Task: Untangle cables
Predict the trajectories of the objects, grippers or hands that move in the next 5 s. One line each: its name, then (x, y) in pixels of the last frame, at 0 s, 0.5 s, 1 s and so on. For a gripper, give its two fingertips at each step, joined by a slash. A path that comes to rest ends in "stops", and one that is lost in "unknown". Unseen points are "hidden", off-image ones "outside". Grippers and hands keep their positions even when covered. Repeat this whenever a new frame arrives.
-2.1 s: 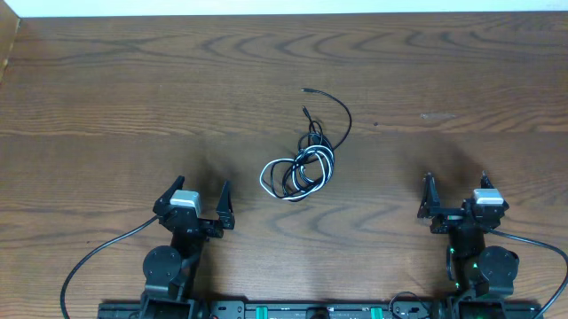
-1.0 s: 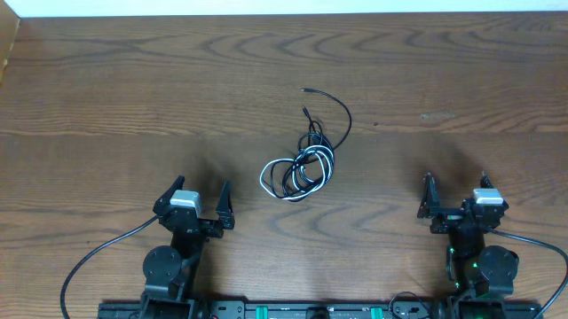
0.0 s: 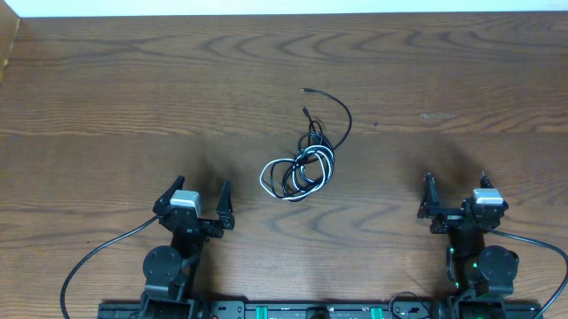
black cable: (310, 152) (310, 152) (310, 152) (310, 152) (310, 152) (310, 152) (310, 152) (310, 152) (309, 152) (287, 141) (270, 130)
white cable: (302, 172) (302, 172) (302, 172) (302, 172) (302, 172) (302, 172) (302, 172) (302, 172) (301, 172) (282, 164) (266, 152)
robot's left gripper: (185, 178)/(227, 184) (185, 178)/(227, 184) (185, 177)/(227, 183) (185, 162)/(229, 168) (199, 134)/(242, 143) (213, 135)/(255, 143) (240, 148)/(277, 156) (264, 162)/(293, 174) (279, 158)/(280, 158) (272, 65)/(274, 65) outside
robot's right gripper: (429, 177)/(479, 178) (429, 177)/(479, 178) (429, 177)/(479, 177) (435, 170)/(488, 170) (432, 134)/(486, 128) (416, 84)/(465, 73) (407, 88)/(452, 77) (402, 91)/(444, 82) (402, 90)/(442, 82) (366, 88)/(398, 78) (334, 90)/(361, 77)

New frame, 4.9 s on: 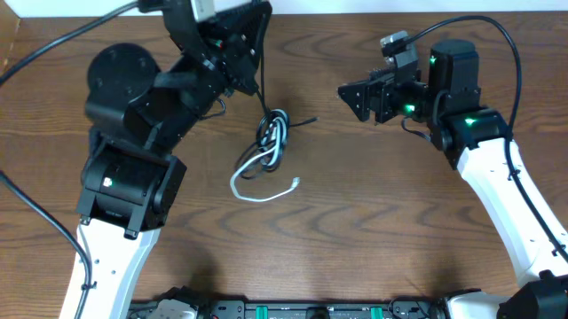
black cable: (270, 133) (269, 117) (278, 105) (294, 101) (320, 95) (321, 101) (313, 112) (321, 148) (307, 154) (302, 156) (303, 156)
white cable: (266, 157) (264, 131) (279, 117) (296, 112) (332, 111) (358, 118) (364, 121) (361, 125) (343, 137) (340, 141) (348, 141)
robot's left gripper: (262, 1)/(264, 2) (266, 0)/(267, 0) (283, 3)/(284, 3) (286, 7)/(288, 7) outside outside (107, 24)/(109, 23) (184, 110)/(199, 105) (231, 109)/(257, 110) (265, 104)/(287, 107) (307, 109)/(331, 109)
robot's right gripper: (340, 90)/(367, 78) (321, 91)/(346, 83) (304, 97)/(323, 100) (300, 107)/(303, 108) (362, 108)/(362, 108) (379, 119)/(379, 119) (385, 121)/(385, 121) (384, 126)/(384, 126) (365, 131)/(365, 131) (352, 131)/(365, 131) (426, 100)/(443, 108)

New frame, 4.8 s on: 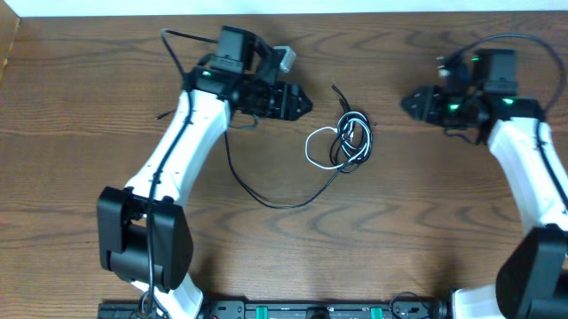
black cable: (302, 156) (304, 156) (306, 156) (306, 156) (306, 156) (304, 151) (299, 131) (291, 135) (292, 135) (290, 136) (303, 131)
white cable: (344, 140) (353, 143) (359, 145) (359, 145) (359, 145) (355, 137) (337, 104) (321, 110) (319, 113) (314, 122) (310, 118)
robot's left gripper: (290, 102)/(312, 105) (333, 120)/(358, 120) (349, 120)/(369, 127) (350, 121)/(365, 127) (354, 125)/(365, 129) (354, 124)/(356, 125) (324, 83)/(325, 84) (303, 91)/(304, 91) (298, 92)/(299, 92) (301, 96)/(302, 96) (276, 103)/(277, 103)
robot's right gripper: (403, 102)/(419, 108) (428, 102)/(445, 111) (428, 105)/(445, 113) (424, 105)/(442, 113) (424, 105)/(442, 113) (424, 105)/(443, 113) (377, 100)/(394, 100) (340, 96)/(355, 95) (309, 117)/(325, 109) (312, 119)/(313, 119) (376, 86)/(376, 86)

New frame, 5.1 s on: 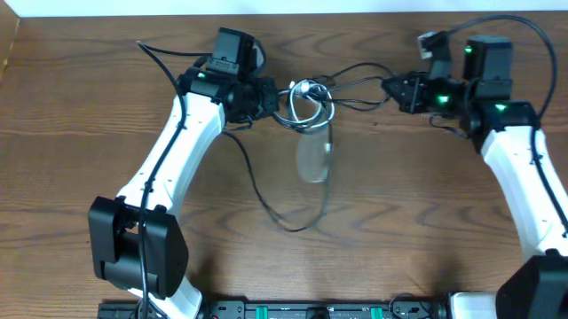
black cable: (306, 129) (257, 152) (273, 154) (287, 154) (290, 153) (310, 123) (327, 121) (315, 124) (312, 130) (311, 136) (314, 137)
white cable: (309, 117) (242, 136) (271, 119) (288, 113) (293, 112) (299, 105) (284, 109) (240, 125) (249, 127) (259, 128) (264, 130)
robot's left gripper: (271, 104)/(273, 103) (248, 101)/(249, 101) (281, 82)/(283, 81) (296, 86)/(297, 86) (295, 87)/(296, 86) (263, 91)/(264, 90) (235, 98)/(237, 97) (206, 96)/(207, 96) (237, 94)/(239, 94) (261, 95)/(262, 95) (271, 98)/(272, 98)
robot's right gripper: (386, 83)/(386, 83) (435, 93)/(435, 93) (363, 89)/(375, 87) (319, 91)/(333, 83) (324, 86)/(324, 86) (410, 70)/(410, 70) (493, 78)/(493, 78) (516, 93)/(516, 93) (453, 101)/(474, 110) (395, 84)/(427, 78) (356, 76)/(379, 77)

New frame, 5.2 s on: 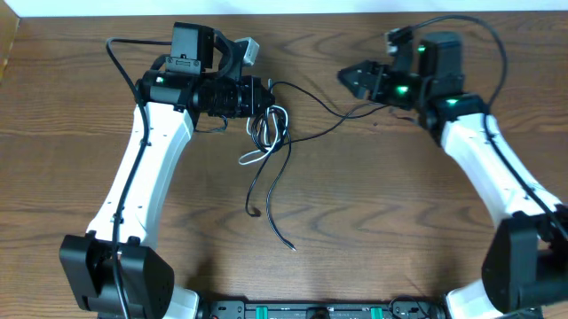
black cable: (315, 138) (318, 141) (318, 141) (318, 140) (323, 139) (340, 137) (380, 127) (375, 130) stops
white cable: (266, 131) (272, 136) (272, 136) (271, 137) (275, 142) (296, 139) (341, 125) (333, 135) stops
robot's left gripper: (272, 98)/(273, 98) (281, 103)/(282, 103) (278, 102)/(279, 102) (282, 103)/(283, 103) (270, 100)/(288, 103) (262, 98)/(286, 101) (264, 109)/(296, 108) (283, 142)/(312, 132) (295, 136)/(329, 122) (301, 153)/(337, 139) (315, 149)/(334, 137)
robot's right gripper: (337, 74)/(356, 80) (300, 74)/(315, 89) (296, 74)/(308, 95) (285, 79)/(289, 89) (317, 74)/(317, 74) (355, 62)/(355, 62) (369, 58)/(369, 58) (373, 62)/(373, 62) stops

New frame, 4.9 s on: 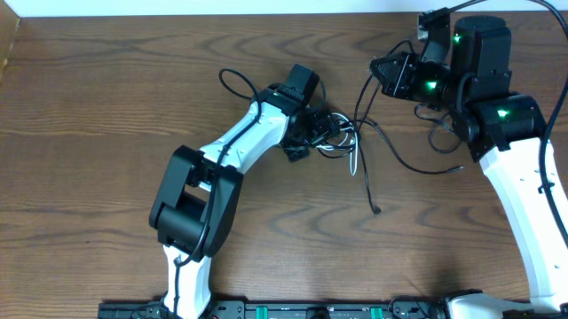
black cable: (375, 132) (361, 123) (328, 114) (326, 109) (318, 105) (311, 105) (309, 108) (312, 102) (303, 109) (293, 125) (287, 141)
white cable: (338, 136) (319, 123) (280, 128) (278, 118) (270, 101) (270, 102) (271, 103) (270, 101) (254, 123) (245, 147) (248, 160)
robot's left gripper: (310, 151)/(338, 134) (299, 122)/(300, 121) (253, 122)/(255, 121) (267, 97)/(268, 96) (270, 83)/(271, 83) (266, 82)/(267, 82) (265, 81)/(267, 80) (245, 93)/(246, 92) (230, 105)/(232, 104) (239, 112)/(262, 105) (216, 133)/(240, 128)
robot's right gripper: (372, 65)/(372, 65) (392, 65)/(392, 65) (470, 10)/(470, 10) (410, 39)/(424, 41) (318, 64)/(332, 58) (290, 80)/(308, 75) (281, 88)/(293, 87) (302, 74)/(302, 74) (390, 34)/(390, 34) (389, 45)/(391, 45) (370, 59)/(376, 59)

